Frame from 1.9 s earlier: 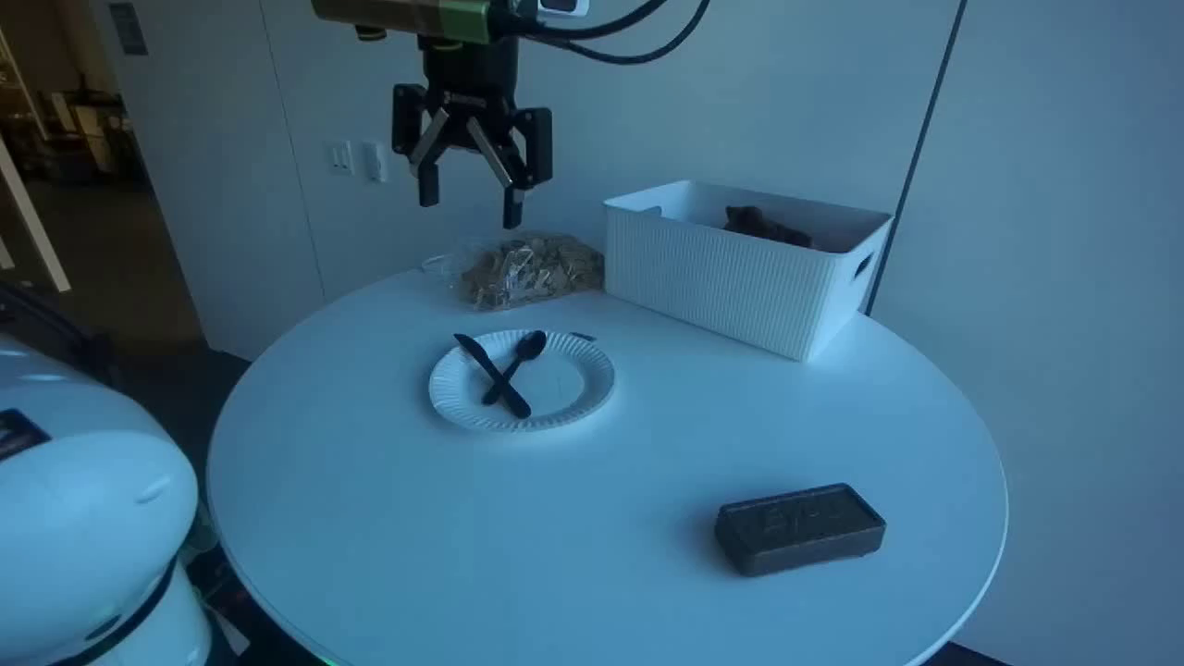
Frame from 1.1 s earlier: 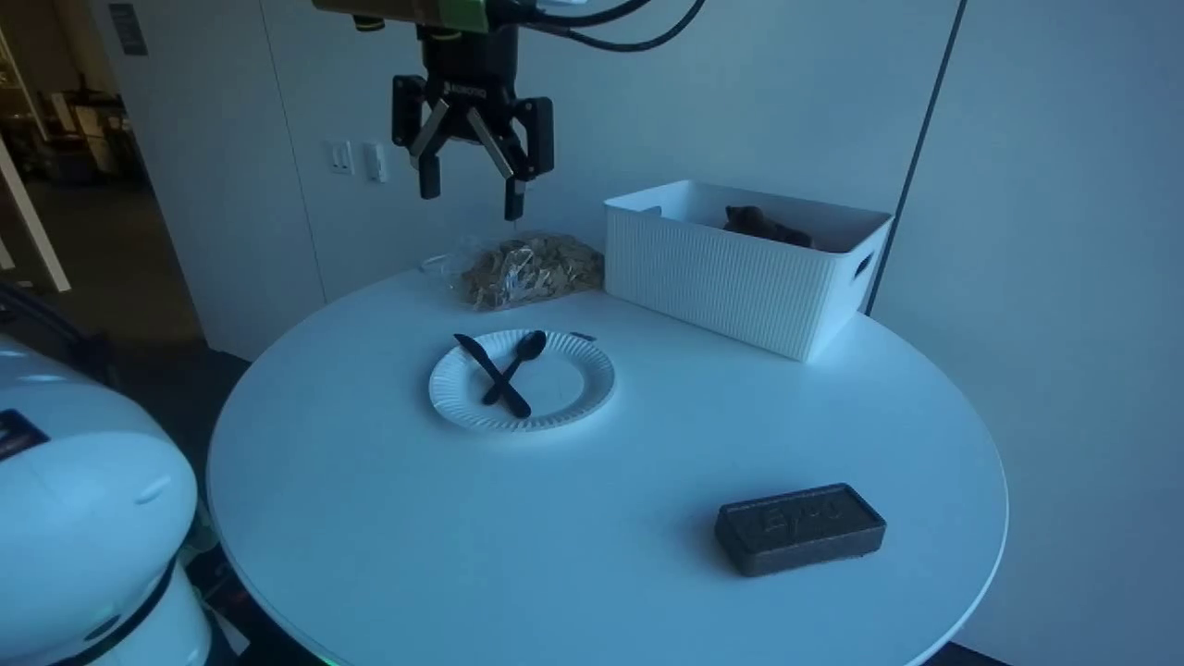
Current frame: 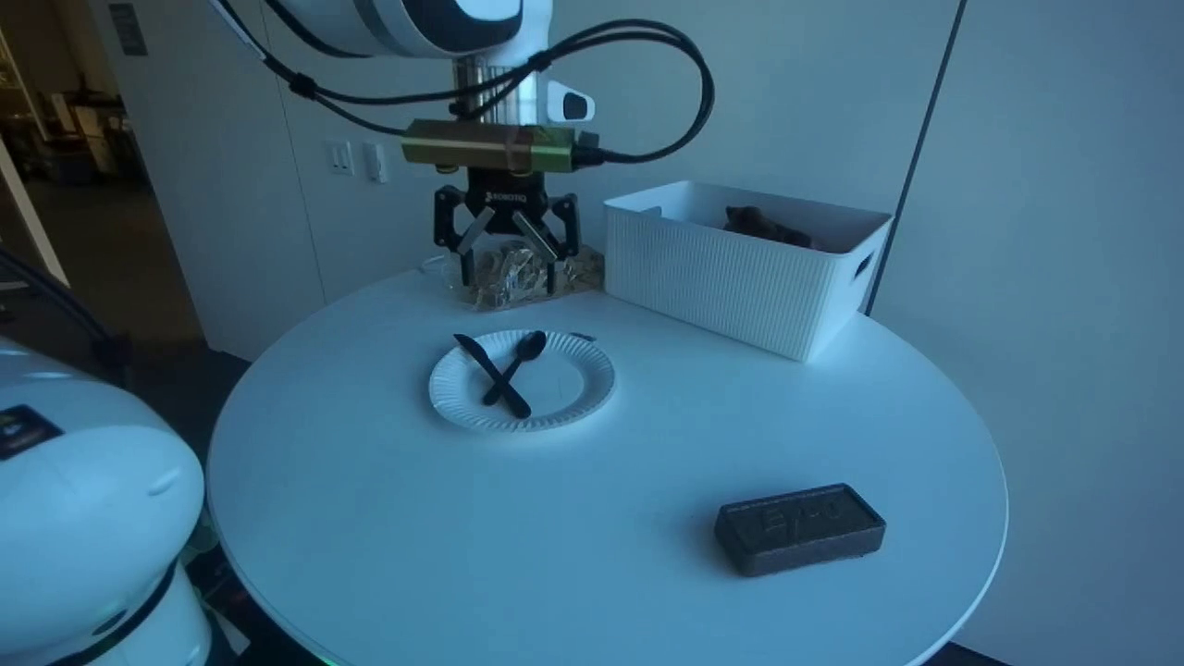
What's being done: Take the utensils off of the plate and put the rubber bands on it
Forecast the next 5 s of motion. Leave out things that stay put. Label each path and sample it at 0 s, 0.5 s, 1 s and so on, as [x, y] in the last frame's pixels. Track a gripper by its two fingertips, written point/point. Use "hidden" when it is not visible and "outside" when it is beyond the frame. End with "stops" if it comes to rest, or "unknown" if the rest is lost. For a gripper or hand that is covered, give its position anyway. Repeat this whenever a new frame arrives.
black plastic knife: [492, 376] [492, 376] [492, 376] [492, 376] [492, 376] [497, 377] [493, 374] [472, 335] [451, 302] [505, 292] [575, 309]
black plastic spoon: [516, 364] [516, 364] [516, 364] [516, 364] [516, 364] [516, 364] [500, 364] [478, 327] [457, 294] [511, 286] [582, 306]
gripper: [550, 290]/[475, 285] [542, 333]/[467, 327] [538, 356]/[462, 356] [539, 352]/[467, 353] [534, 369]/[463, 366] [523, 380]/[477, 378] [503, 381]/[492, 380] [481, 344]/[469, 343] [460, 311]/[448, 309] [512, 298]/[501, 295] [584, 313]/[574, 309]

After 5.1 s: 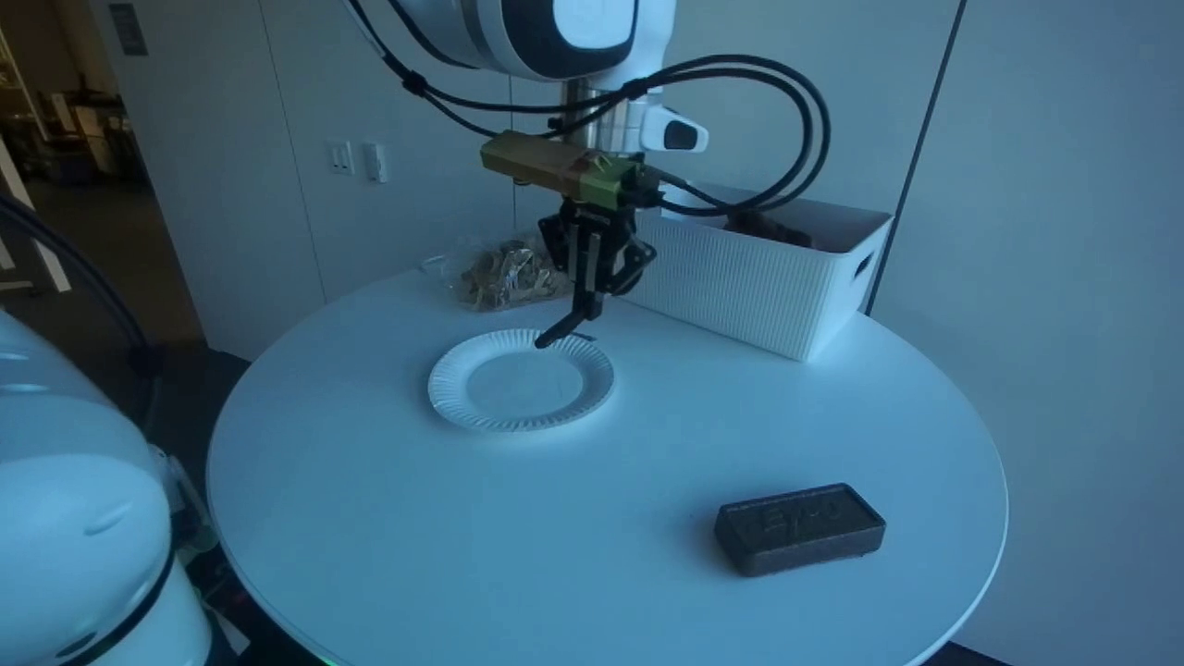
black plastic knife: [585, 313] [600, 359] [627, 387] [636, 400] [631, 404] stops
black plastic spoon: [592, 309] [609, 356] [640, 382] [657, 395] [664, 401] [670, 406] stops
gripper: [593, 319]/[583, 315] [611, 367]/[602, 361] [629, 402]/[621, 395] [648, 412]/[623, 390] [607, 329]/[540, 297] [496, 286]/[421, 269] [459, 285]/[382, 273] [454, 313]/[379, 301] [435, 358]/[367, 362] [427, 325]/[366, 337] [426, 318]/[366, 331]

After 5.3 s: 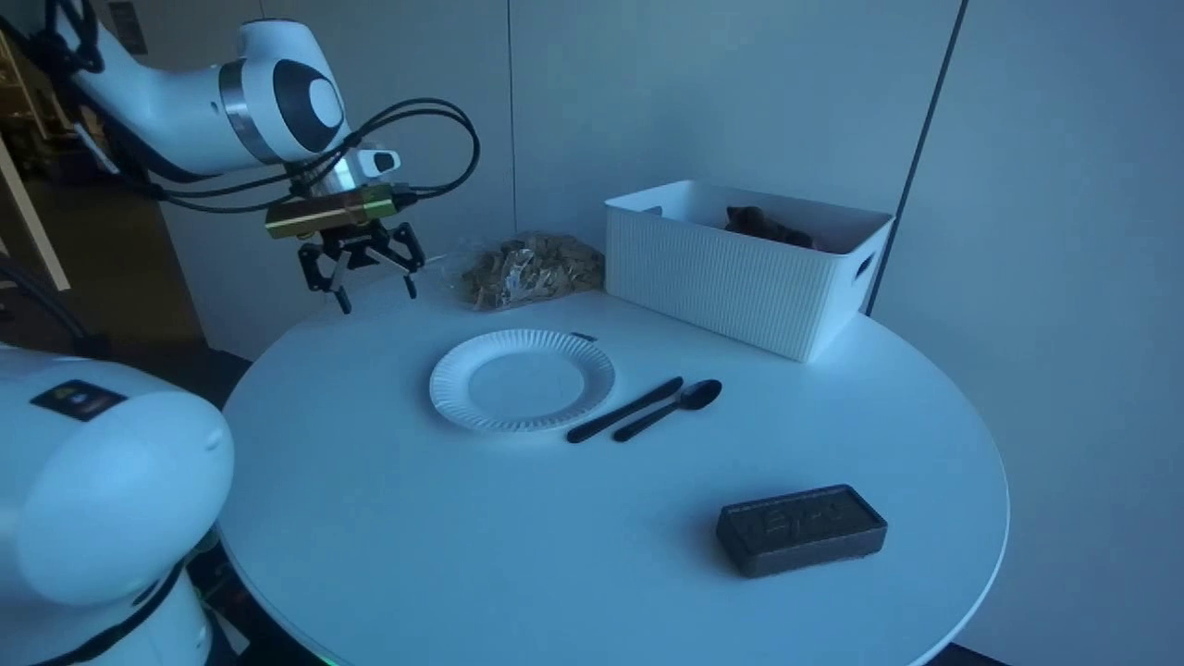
clump of tan rubber bands: [488, 283] [488, 283] [488, 283] [488, 283] [488, 283] [488, 283] [490, 284] [489, 289] [469, 299] [464, 295] [466, 286]
tan rubber band: [475, 294] [475, 294] [475, 294] [475, 294] [475, 294] [475, 294] [477, 296] [477, 299] [462, 308] [454, 322] [449, 336]
gripper: [412, 296]/[351, 311] [430, 282]/[372, 295] [455, 297]/[401, 307] [455, 282]/[403, 293] [485, 256]/[434, 264] [502, 281]/[453, 284] [520, 277]/[472, 287] [515, 296]/[486, 302] [475, 305]/[471, 306] [449, 281]/[442, 282] [458, 271]/[450, 271]

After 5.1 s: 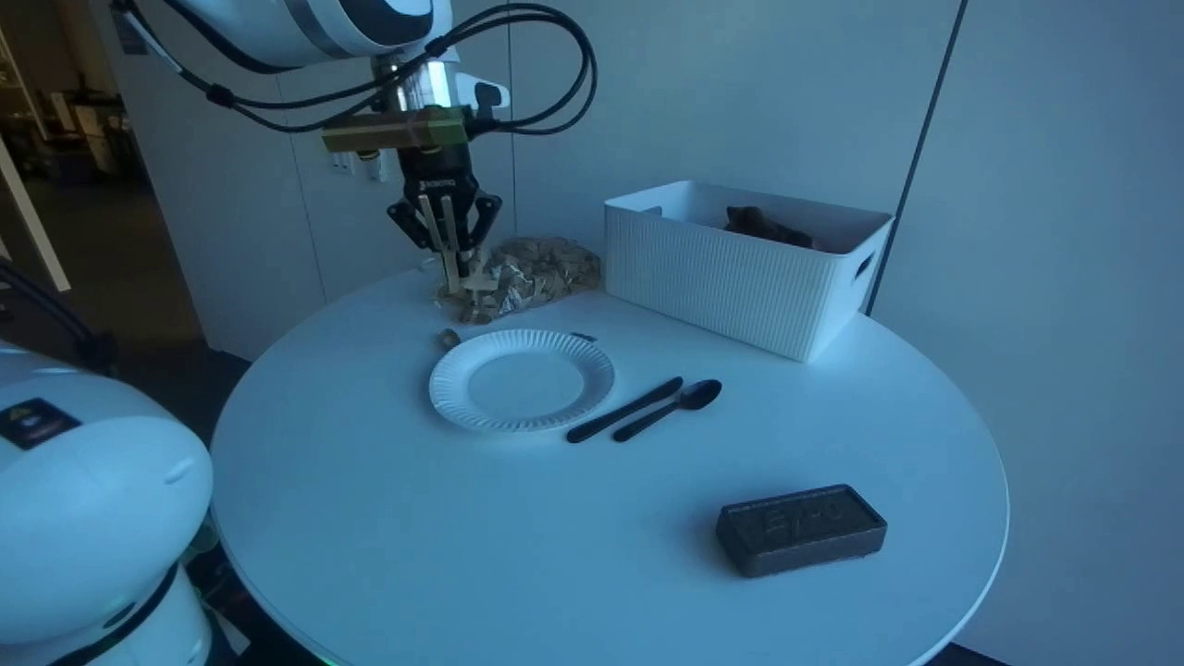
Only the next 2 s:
clump of tan rubber bands: [466, 283] [491, 337] [503, 368] stops
gripper: [466, 280]/[458, 281] [492, 340]/[485, 339] [511, 376]/[490, 371] [529, 367]/[474, 353] [501, 345]/[433, 330]

